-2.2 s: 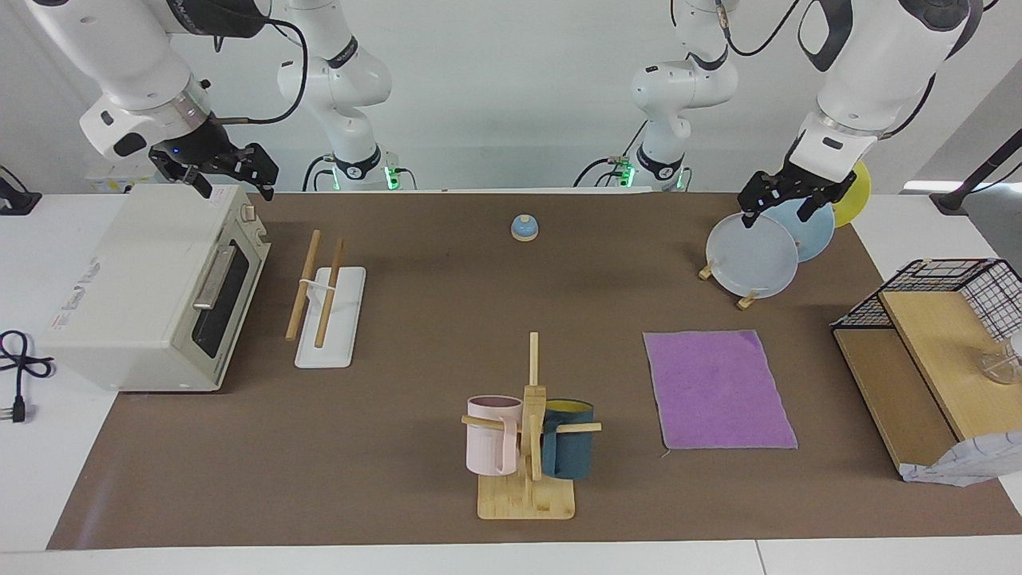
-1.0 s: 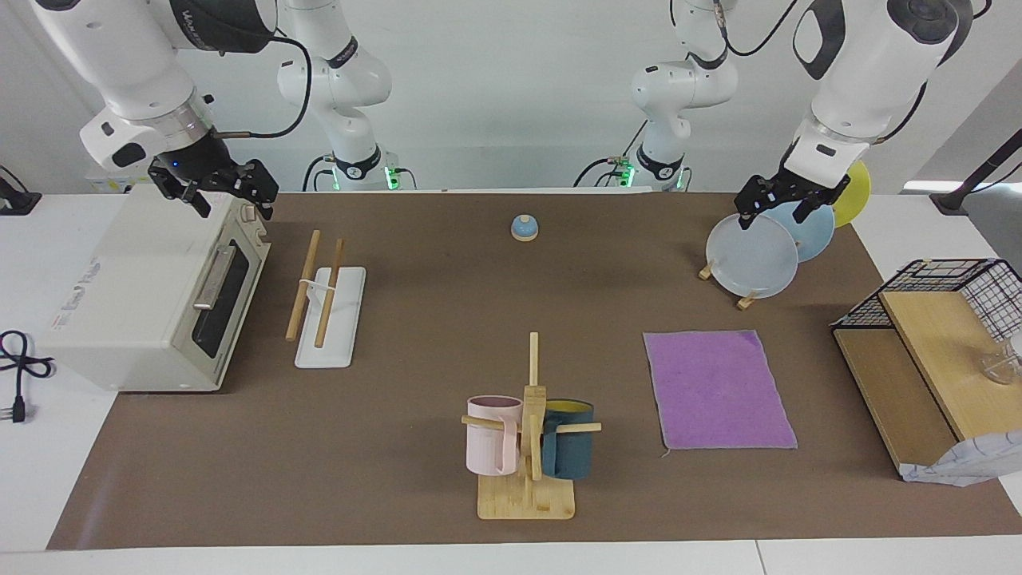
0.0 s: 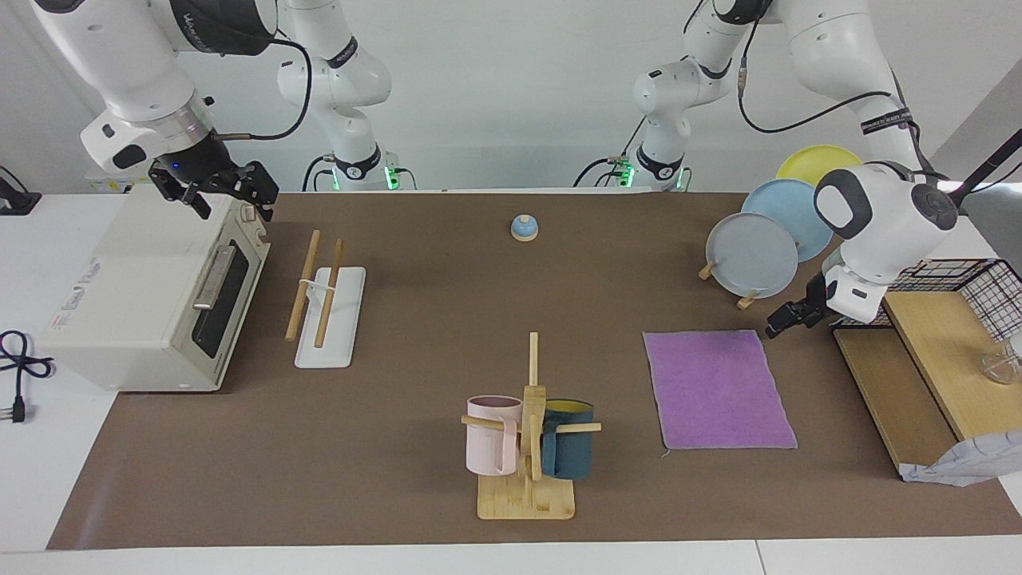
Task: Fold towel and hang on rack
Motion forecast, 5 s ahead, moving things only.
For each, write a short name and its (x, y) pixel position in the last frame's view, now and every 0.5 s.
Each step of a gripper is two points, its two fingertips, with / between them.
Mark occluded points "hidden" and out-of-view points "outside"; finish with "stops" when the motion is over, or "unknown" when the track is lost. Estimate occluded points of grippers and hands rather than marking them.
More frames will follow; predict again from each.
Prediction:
purple and gray towel: (719, 388) (719, 388) (719, 388) (719, 388) (719, 388) (716, 389) (700, 391) (679, 387) stops
robot's left gripper: (772, 336)/(806, 326) (763, 351)/(790, 341) (754, 354)/(774, 345) (751, 353)/(761, 348) (756, 348)/(757, 348) (761, 347)/(761, 347) (684, 338)/(685, 339) (641, 346)/(653, 346) (683, 343)/(725, 347) (680, 356)/(715, 361) (677, 359)/(703, 363)

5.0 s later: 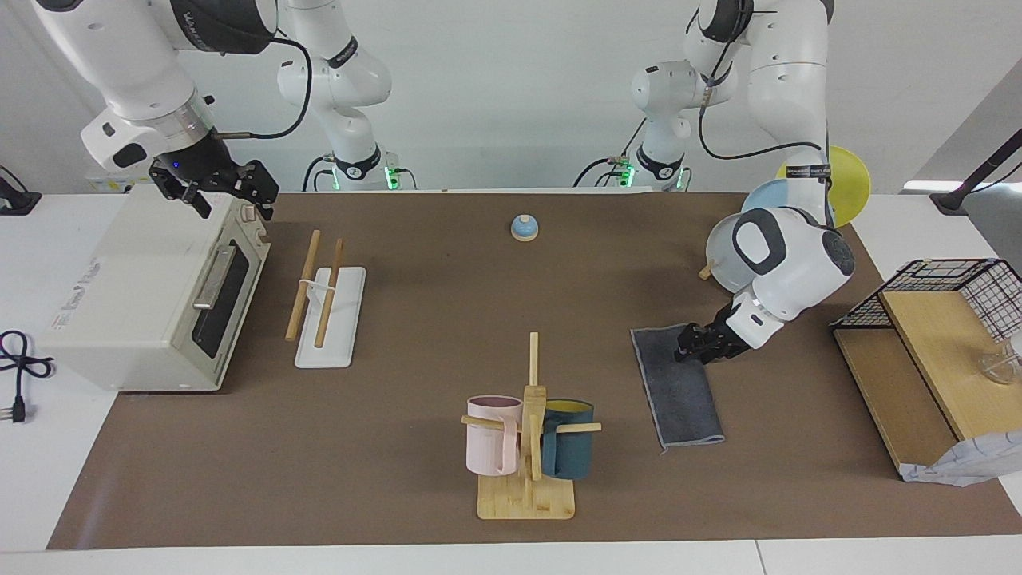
purple and gray towel: (679, 387) (679, 387) (685, 386) (698, 356) (643, 302) (587, 264) (559, 252) stops
robot's left gripper: (677, 360)/(701, 364) (686, 363)/(687, 364) (699, 357)/(699, 357) (697, 319)/(698, 319) (635, 267)/(635, 266) (585, 241)/(584, 240) (564, 233)/(564, 233) stops
robot's right gripper: (208, 213)/(267, 215) (209, 213)/(267, 215) (214, 213)/(273, 214) (215, 214)/(273, 214) (303, 226)/(346, 228) (432, 201)/(446, 221) (531, 180)/(531, 210) (540, 201)/(537, 234) (549, 218)/(550, 249) (552, 234)/(553, 246) (553, 240)/(553, 240)

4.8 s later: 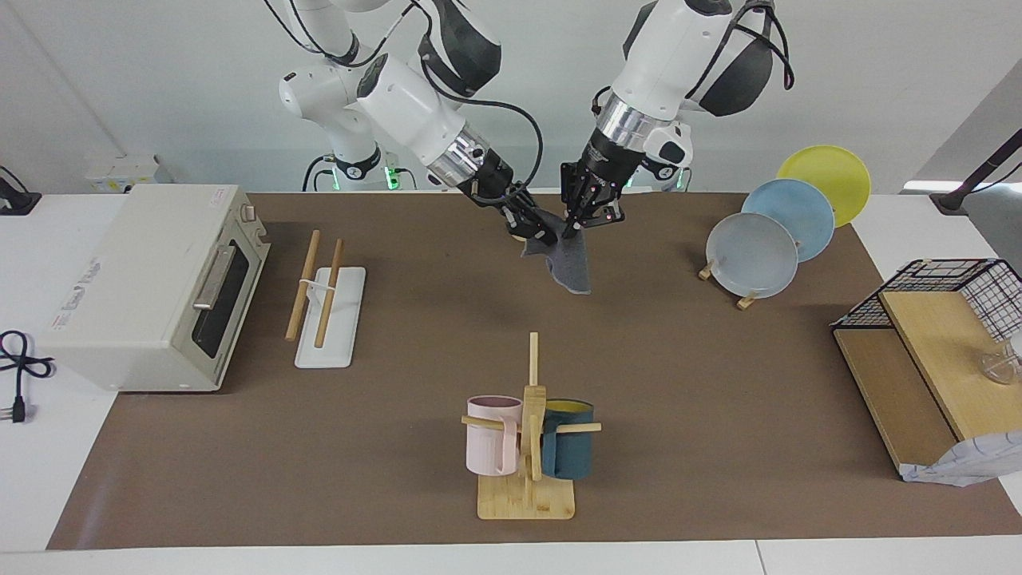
purple and gray towel: (560, 252) (554, 266) (480, 287) (423, 283) (369, 288) (336, 280) (321, 274) (314, 275) (316, 279) stops
robot's left gripper: (567, 236)/(567, 235) (576, 242)/(567, 230) (640, 272)/(624, 235) (706, 284)/(715, 255) (748, 265)/(789, 253) (768, 231)/(818, 226) (762, 223)/(813, 219) stops
robot's right gripper: (553, 240)/(553, 241) (548, 241)/(548, 242) (467, 257)/(468, 258) (402, 254)/(403, 254) (345, 263)/(346, 263) (302, 257)/(303, 257) (275, 254)/(277, 254) (260, 264)/(261, 264) (242, 266)/(274, 260) (233, 254)/(289, 245) (204, 204)/(266, 204)

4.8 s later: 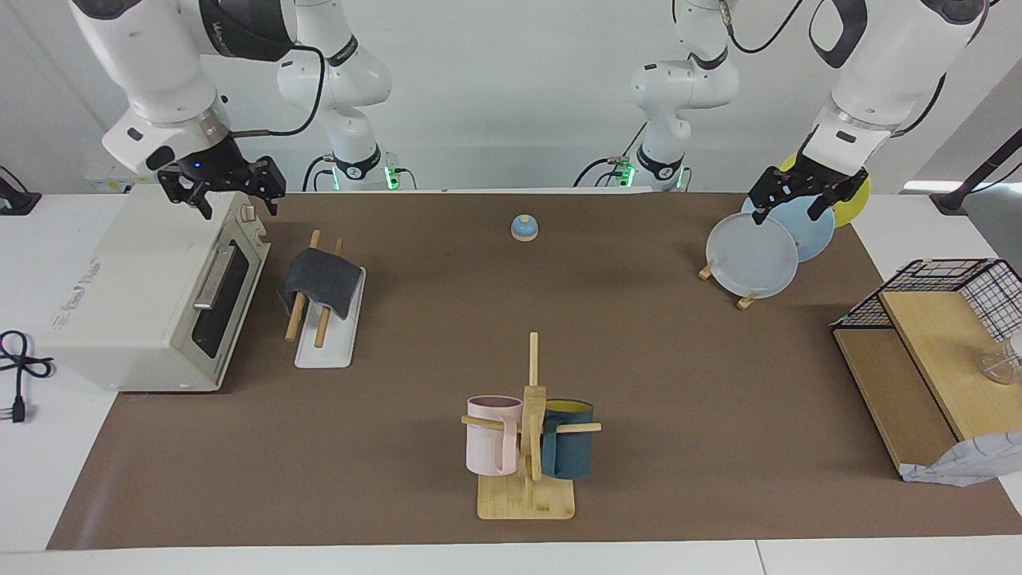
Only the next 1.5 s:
robot's right gripper: (211, 214)/(271, 211) (202, 207)/(264, 208) (197, 210)/(258, 211) (191, 207)/(252, 209)

